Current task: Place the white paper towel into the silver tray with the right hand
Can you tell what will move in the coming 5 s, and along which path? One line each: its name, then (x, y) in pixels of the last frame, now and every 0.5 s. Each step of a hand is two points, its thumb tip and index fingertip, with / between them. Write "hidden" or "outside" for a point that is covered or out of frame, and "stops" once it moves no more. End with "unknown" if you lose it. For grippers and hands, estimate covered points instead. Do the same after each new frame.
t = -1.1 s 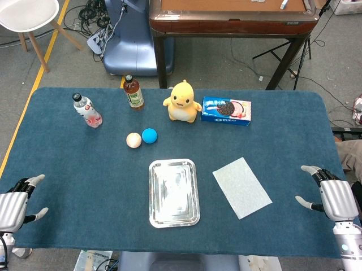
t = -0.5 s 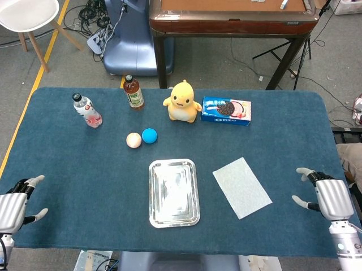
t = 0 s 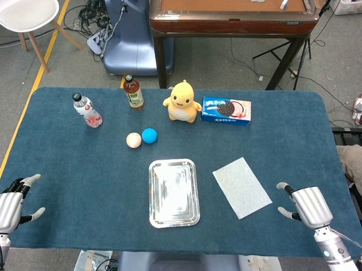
white paper towel: (242, 188) (242, 188) (242, 188) (242, 188) (242, 187) (241, 183) (240, 181) (235, 179) (225, 165) (198, 162) (171, 173)
left robot hand: (44, 208)/(40, 175) (38, 209)/(32, 176) (35, 209)/(29, 176) (34, 209)/(27, 175) (32, 209)/(24, 175) (32, 209)/(23, 175) (32, 209)/(23, 175) (29, 208)/(20, 174) (24, 207)/(14, 173) stops
right robot hand: (278, 208)/(277, 186) (265, 215)/(258, 189) (255, 218)/(248, 193) (249, 219)/(244, 201) (243, 218)/(239, 202) (240, 211)/(239, 203) (239, 205)/(240, 202) (233, 195)/(236, 193) (216, 181)/(218, 178) (190, 176)/(190, 172) (169, 185)/(168, 180)

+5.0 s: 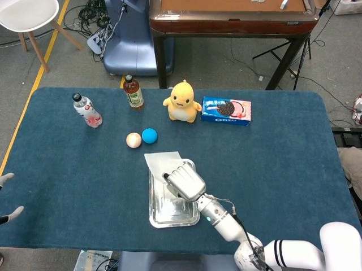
white paper towel: (169, 173) (163, 182) (167, 184) (174, 186) (174, 192) stops
left robot hand: (23, 207)/(14, 174) (23, 208)/(14, 174) (24, 208)/(14, 175) (24, 208)/(14, 175) (24, 208)/(14, 175) (23, 208)/(14, 175) (24, 208)/(15, 176) (23, 208)/(14, 176) (26, 209)/(17, 176) (31, 210)/(23, 177) (37, 212)/(31, 179)
right robot hand: (167, 186)/(166, 181) (162, 198)/(161, 193) (166, 199)/(165, 194) (169, 199)/(168, 193) (167, 205)/(166, 197) (169, 208)/(165, 195) (172, 211)/(163, 186) (178, 208)/(172, 186) (211, 194)/(208, 175) (257, 189)/(256, 170) (282, 196)/(286, 180)

